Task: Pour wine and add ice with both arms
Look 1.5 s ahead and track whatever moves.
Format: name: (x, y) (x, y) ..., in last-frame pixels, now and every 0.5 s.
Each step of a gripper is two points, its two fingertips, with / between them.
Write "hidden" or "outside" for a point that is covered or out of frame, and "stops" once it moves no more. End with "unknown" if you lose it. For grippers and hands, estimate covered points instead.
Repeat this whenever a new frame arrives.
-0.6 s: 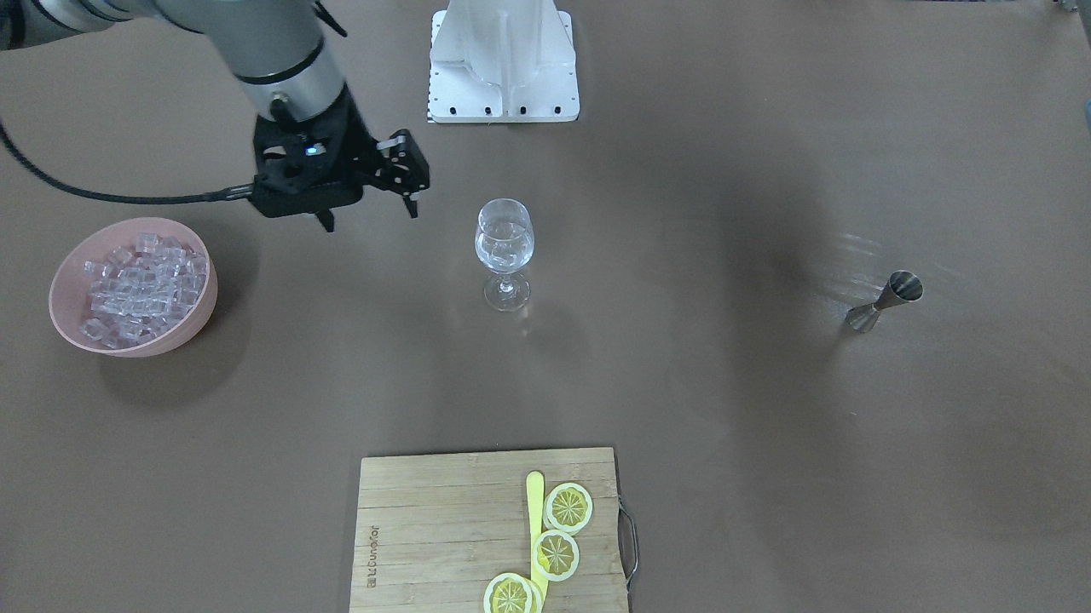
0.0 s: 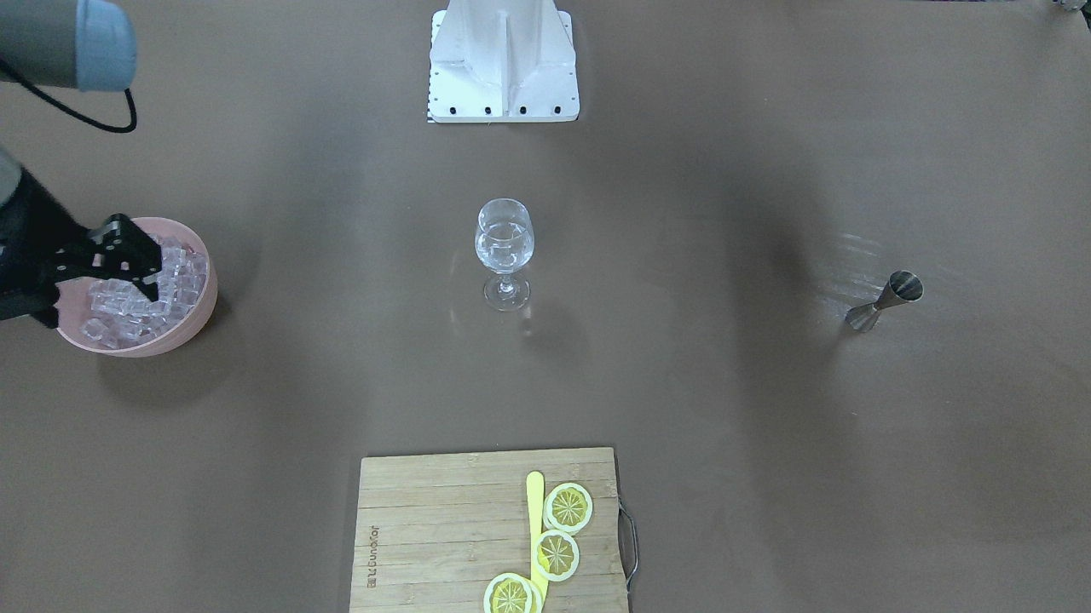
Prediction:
robot's right gripper: (157, 296)/(65, 320) outside outside outside

